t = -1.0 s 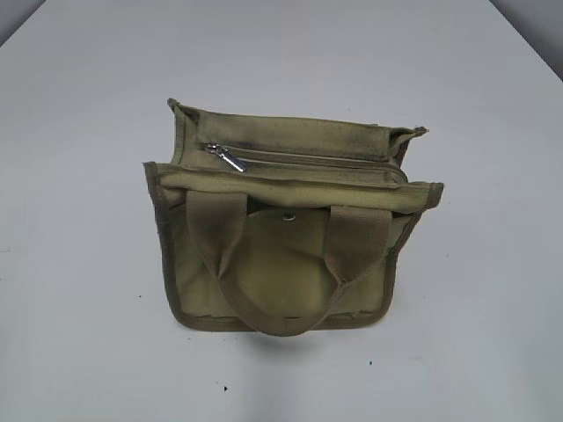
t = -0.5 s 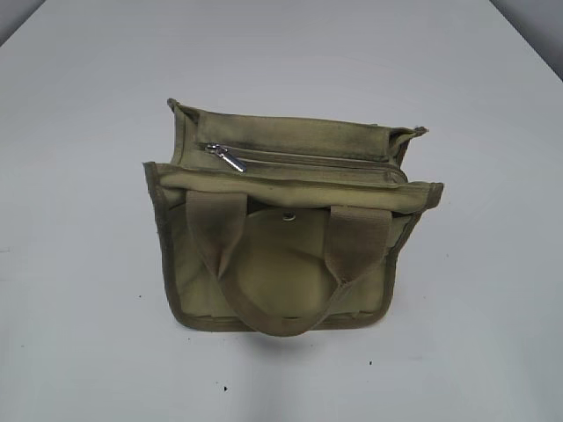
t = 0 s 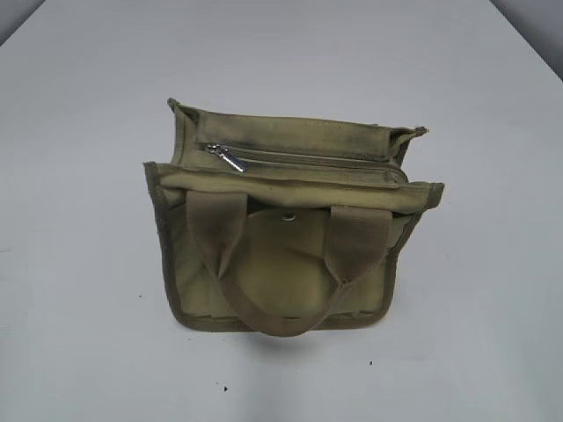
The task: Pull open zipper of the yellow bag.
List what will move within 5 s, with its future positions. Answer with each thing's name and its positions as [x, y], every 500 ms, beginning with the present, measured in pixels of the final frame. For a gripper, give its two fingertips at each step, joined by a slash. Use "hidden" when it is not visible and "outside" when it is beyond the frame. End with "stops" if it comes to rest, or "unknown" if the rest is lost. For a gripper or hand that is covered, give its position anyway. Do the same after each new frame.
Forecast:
silver zipper pull: [226, 157] [226, 157] [226, 157] [226, 157] [226, 156] [226, 150] [226, 142] [225, 149] [231, 154] hidden hidden
robot's left gripper: outside outside outside/[1, 113] [141, 145]/[165, 115] [200, 137]/[226, 111] [227, 117]/[231, 113] [230, 114]/[231, 112] [230, 116]/[231, 114] [232, 118]/[233, 116] [236, 114]/[238, 113] [229, 119]/[237, 111]
robot's right gripper: outside outside outside [398, 187]/[429, 146] [287, 150]/[315, 110] [253, 134]/[279, 98] [220, 152]/[242, 114] [214, 162]/[222, 145] [243, 168]/[244, 168] [399, 185]/[399, 185] [419, 194]/[431, 188]

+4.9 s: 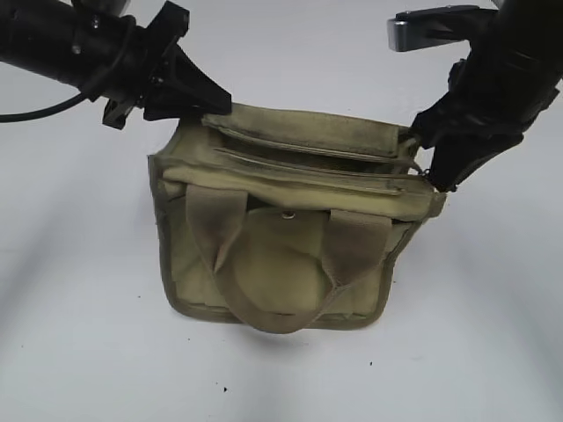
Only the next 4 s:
robot's left gripper: [235, 115]/[238, 113] [136, 67]/[173, 53] outside outside stops
robot's right gripper: [437, 192]/[438, 191] [460, 219]/[512, 194] outside outside outside outside outside outside outside

